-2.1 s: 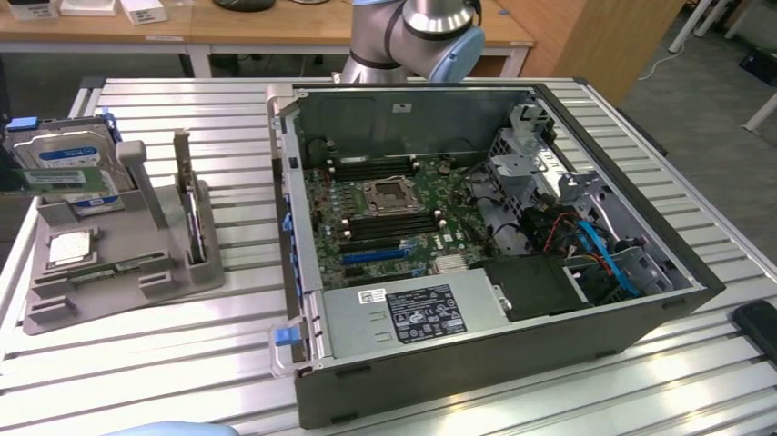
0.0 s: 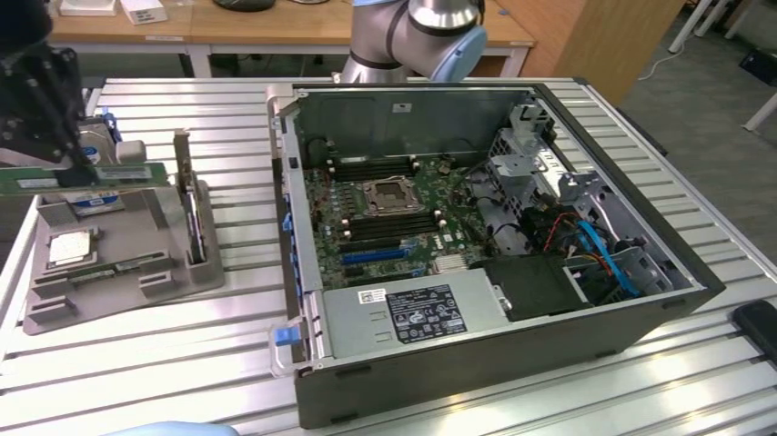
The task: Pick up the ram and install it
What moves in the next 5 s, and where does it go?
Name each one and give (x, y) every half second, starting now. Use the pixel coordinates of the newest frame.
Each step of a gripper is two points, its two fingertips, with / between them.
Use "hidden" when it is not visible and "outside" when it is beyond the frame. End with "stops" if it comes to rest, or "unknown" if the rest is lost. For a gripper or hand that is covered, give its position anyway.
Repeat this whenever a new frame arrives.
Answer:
green RAM stick: (80, 178) (104, 176) (129, 174) (156, 172) (185, 170) (217, 168) (244, 166) (267, 165) (290, 163) (312, 161) (332, 159)
gripper: (81, 179)/(80, 182) (107, 177)/(106, 180) (133, 176)/(132, 178) (158, 174)/(157, 176) (182, 172)/(182, 174) (214, 170)/(214, 172) (242, 168)/(241, 170) (265, 166)/(265, 168) (287, 164)/(287, 166) (308, 163)/(308, 165) (328, 161)/(328, 163)

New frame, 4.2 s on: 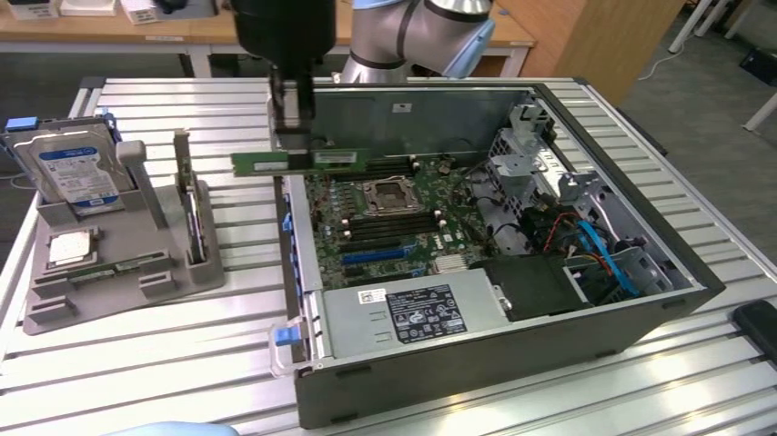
green RAM stick: (300, 162) (320, 160) (340, 159) (357, 157) (370, 156) (378, 156) (385, 155) (393, 155) (405, 154) (414, 153) (422, 151)
gripper: (295, 163)/(295, 166) (316, 162)/(316, 164) (335, 161)/(335, 163) (353, 159)/(354, 161) (371, 158)/(372, 160) (382, 157)/(383, 159) (384, 157)/(384, 159) (389, 157)/(390, 159) (400, 156)/(400, 158) (410, 155)/(410, 157) (417, 153)/(418, 155)

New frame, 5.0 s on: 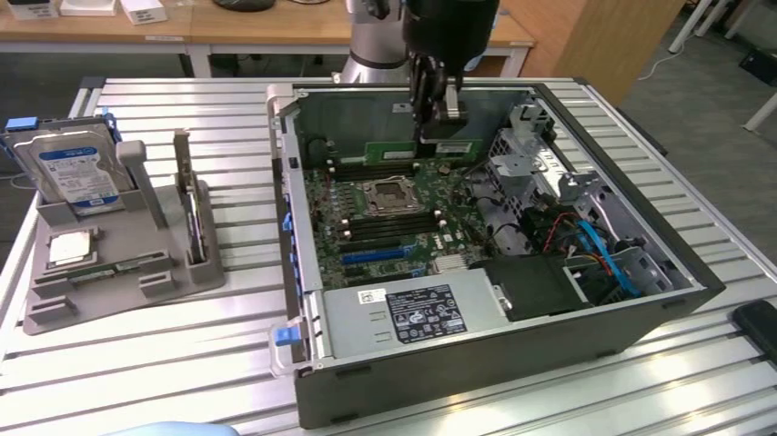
green RAM stick: (422, 151) (426, 148) (429, 145) (432, 142) (433, 138) (433, 135) (433, 132) stops
gripper: (417, 153)/(418, 155) (421, 149)/(422, 151) (424, 145)/(425, 147) (427, 141)/(427, 143) (428, 138)/(429, 139) (428, 135)/(429, 136) (427, 133)/(428, 134) (426, 131)/(427, 132) stops

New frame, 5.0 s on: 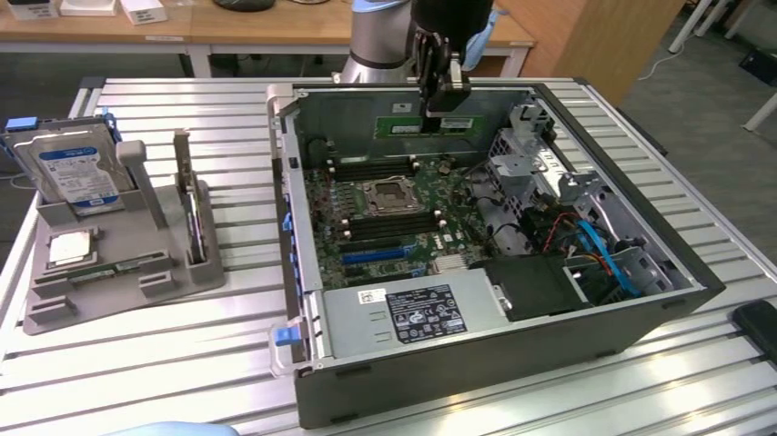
green RAM stick: (429, 127) (428, 128) (427, 130) (426, 134) (425, 139) (424, 144) (423, 149) (422, 154) (421, 159) (420, 163) (419, 169)
gripper: (423, 128)/(423, 129) (423, 128)/(423, 129) (422, 130)/(423, 132) (421, 135)/(422, 137) (420, 140)/(421, 142) (420, 145)/(420, 147) (419, 149)/(419, 151) (417, 154)/(418, 156) (416, 160)/(417, 162) (415, 165)/(416, 167) (414, 169)/(415, 171)

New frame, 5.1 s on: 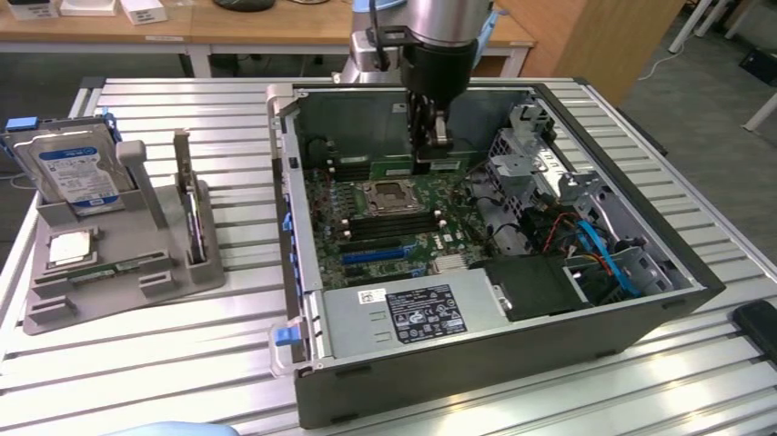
green RAM stick: (419, 170) (418, 173) (417, 175) (416, 178) (415, 180) (413, 185) (409, 189) (407, 191) (404, 194) stops
gripper: (414, 170)/(415, 172) (413, 174)/(413, 176) (413, 176)/(413, 177) (412, 177)/(413, 179) (411, 181)/(412, 183) (409, 186)/(409, 187) (405, 189)/(406, 191) (402, 192)/(402, 194) stops

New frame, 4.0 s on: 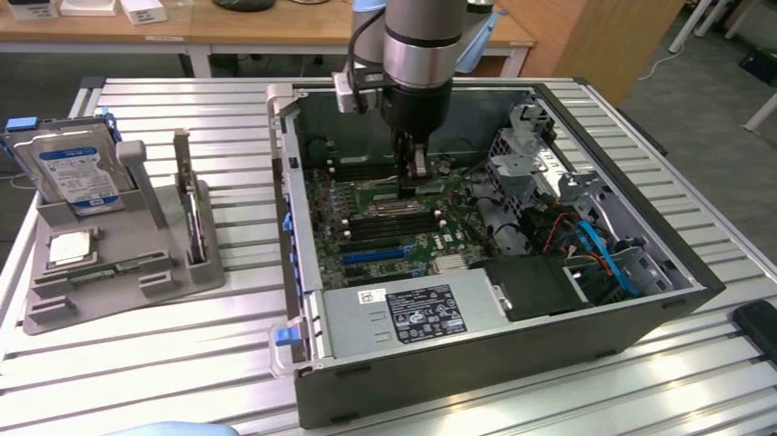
green RAM stick: (404, 194) (403, 195) (402, 197) (401, 198) (400, 201) (399, 204) (398, 206) (397, 209) stops
gripper: (400, 194)/(401, 196) (400, 196)/(400, 198) (399, 197)/(400, 198) (398, 198)/(399, 200) (397, 201)/(398, 202) (396, 204)/(396, 206) (395, 207)/(396, 208) (395, 208)/(395, 210) stops

